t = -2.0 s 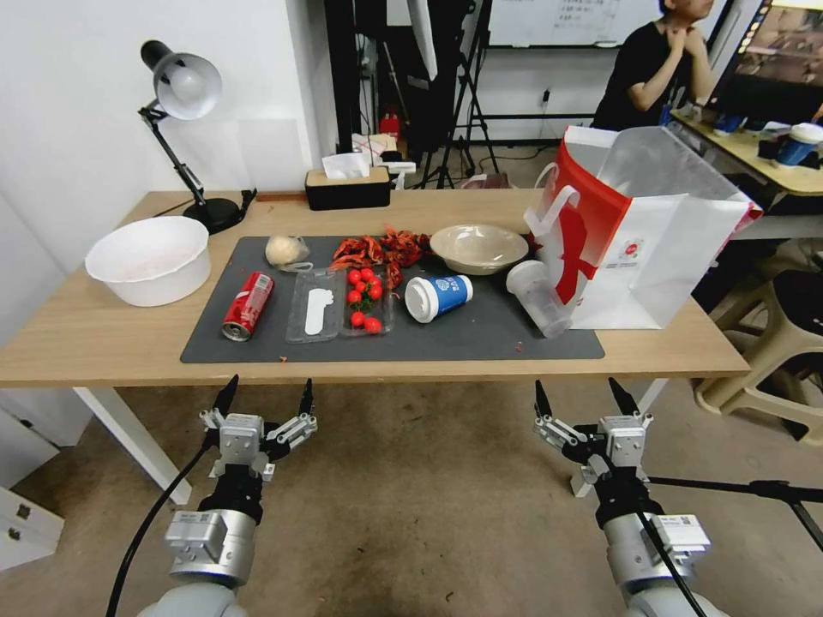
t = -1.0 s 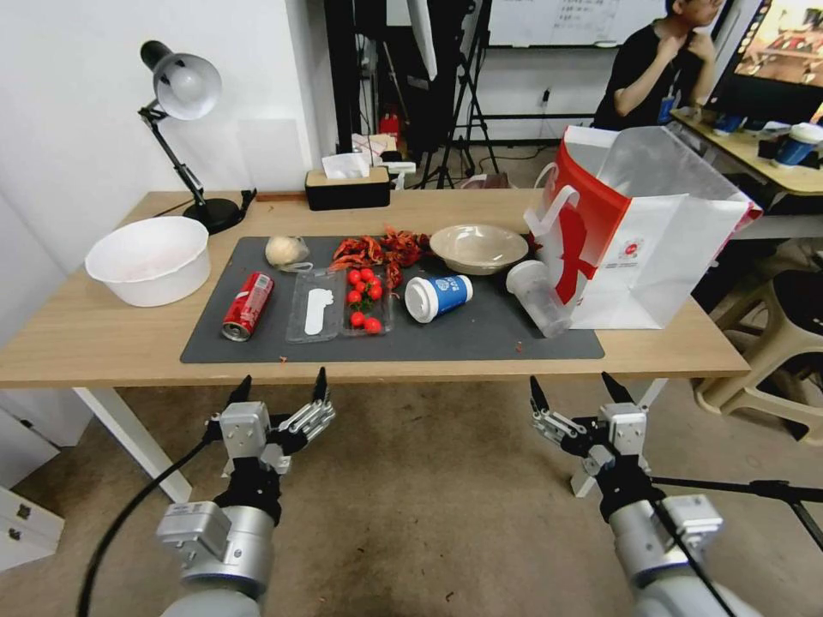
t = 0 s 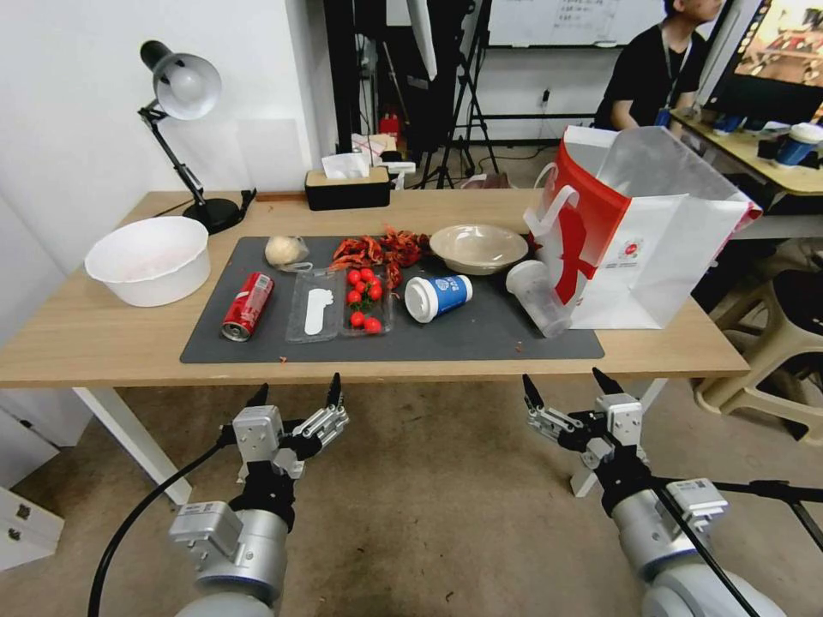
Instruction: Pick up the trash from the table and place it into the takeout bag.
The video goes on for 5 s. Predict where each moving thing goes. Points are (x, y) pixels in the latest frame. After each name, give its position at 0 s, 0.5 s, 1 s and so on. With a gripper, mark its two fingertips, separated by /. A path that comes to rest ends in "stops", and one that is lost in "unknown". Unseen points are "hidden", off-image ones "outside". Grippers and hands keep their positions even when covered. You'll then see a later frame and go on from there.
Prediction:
robot's right gripper: (592, 367)/(524, 375) (560, 334)/(501, 350) (545, 311)/(492, 325) (531, 291)/(478, 304) (535, 283)/(483, 296) (533, 287)/(482, 296) (542, 282)/(491, 292) (549, 283)/(499, 292) (549, 287)/(499, 295) (547, 288)/(498, 296) (534, 290)/(505, 294)

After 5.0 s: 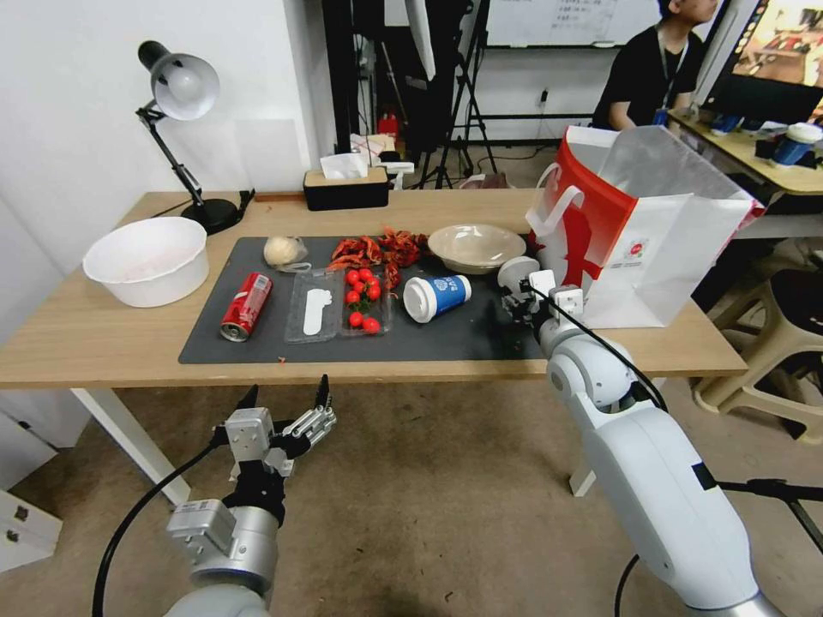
clear plastic cup: (534, 293) (532, 293) (530, 292) (534, 288) (551, 255) (582, 162) (645, 115) (664, 139) hidden hidden hidden
robot's left gripper: (260, 389)/(326, 379) (258, 387)/(325, 377) (254, 385)/(321, 375) (251, 384)/(319, 373) stops
robot's right gripper: (534, 290)/(505, 294) (523, 293)/(513, 294) (519, 294)/(516, 294) (530, 283)/(529, 284) (542, 271)/(541, 271) (556, 200)/(554, 200) (687, 81)/(686, 81) (668, 140)/(643, 139) (688, 138)/(621, 137) (668, 124)/(598, 122) (628, 216)/(557, 221)

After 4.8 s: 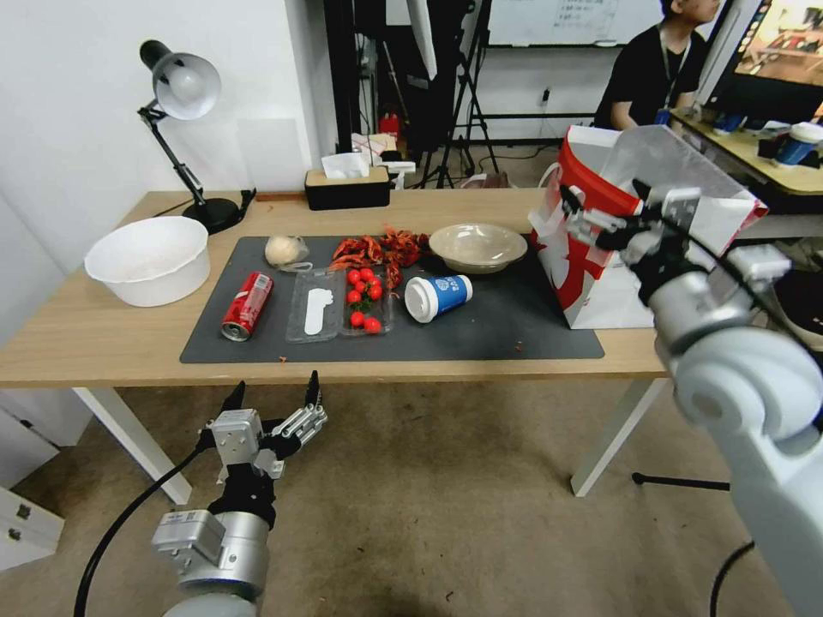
robot's right gripper: (639, 168)/(569, 172) (624, 273)/(555, 271) (609, 329)/(542, 326) (596, 353)/(531, 349) (585, 369)/(521, 367) (561, 357)/(502, 363) (528, 292)/(480, 318) (479, 252)/(456, 300) (441, 252)/(434, 302) (441, 254)/(438, 302) (438, 268)/(438, 315)

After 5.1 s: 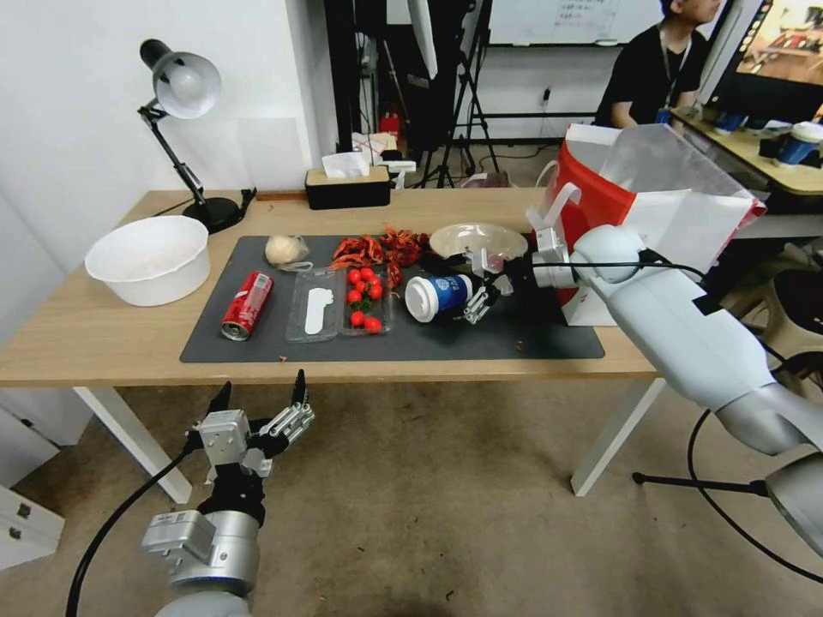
blue paper cup with white lid: (437, 297) (437, 297) (437, 297) (435, 298) (425, 292) (427, 266) (446, 210) (495, 133) (602, 84) (673, 76) (684, 108)
robot's left gripper: (232, 385)/(302, 373) (233, 384)/(302, 372) (232, 384)/(302, 372) (231, 384)/(301, 372) (231, 383)/(301, 371) (238, 382)/(308, 371) (239, 383)/(310, 371) (241, 383)/(312, 373) (246, 385)/(317, 375) (250, 387)/(321, 378) (252, 389)/(324, 380)
robot's right gripper: (437, 269)/(436, 317) (430, 275)/(430, 322) (427, 275)/(427, 321) (425, 286)/(426, 320) (424, 294)/(424, 314) (425, 276)/(424, 276) (447, 231)/(447, 231) (505, 118)/(505, 118) (654, 3)/(654, 3) (703, 69)/(703, 69) (703, 108)/(684, 106)

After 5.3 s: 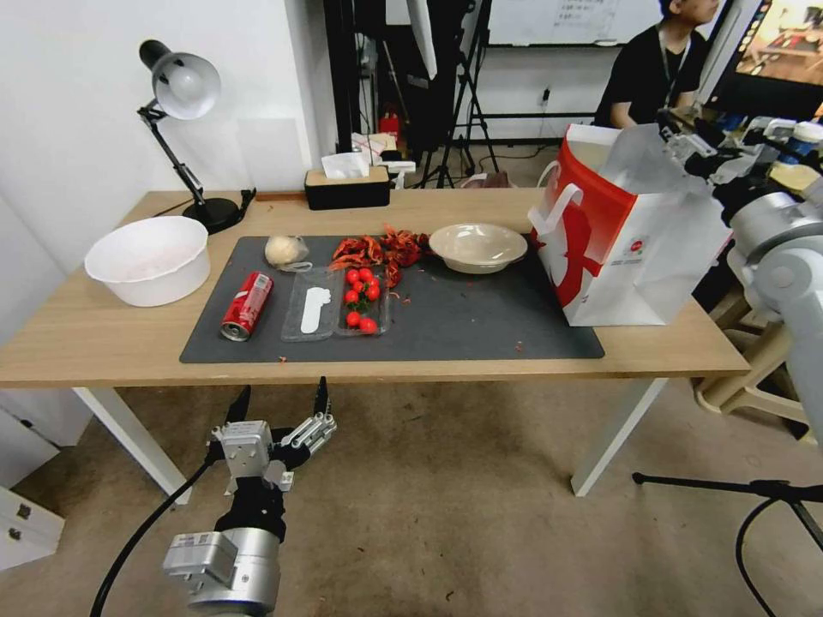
robot's left gripper: (252, 389)/(323, 380) (251, 389)/(323, 380) (250, 389)/(322, 380) (245, 390)/(317, 380) (242, 395)/(312, 384) (240, 395)/(311, 384) (242, 398)/(311, 387) (242, 398)/(311, 387) (244, 400)/(312, 389) (239, 400)/(308, 389) (237, 404)/(306, 394)
robot's right gripper: (702, 118)/(666, 114) (703, 125)/(649, 120) (682, 132)/(628, 125) (625, 188)/(566, 195) (602, 300)/(544, 306) (597, 373)/(539, 374) (586, 383)/(529, 385) (578, 378)/(521, 383) (550, 332)/(500, 330) (505, 291)/(481, 256) (490, 270)/(473, 229)

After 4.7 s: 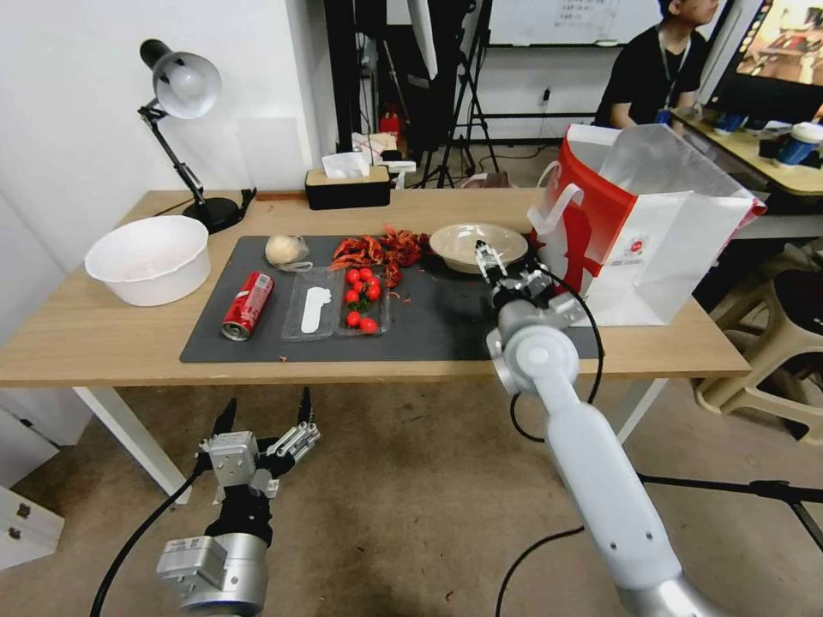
beige shallow bowl: (478, 248) (478, 248) (478, 248) (477, 240) (484, 184) (580, 79) (651, 96) (633, 172) hidden hidden hidden
robot's right gripper: (499, 282)/(480, 242) (484, 268)/(470, 227) (484, 268)/(478, 249) (487, 259)/(487, 259) (499, 218)/(499, 218) (626, 88)/(626, 88) (677, 113)/(676, 113) (695, 126)/(654, 125) (689, 134)/(614, 134) (666, 181)/(592, 186) (650, 240)/(578, 246)

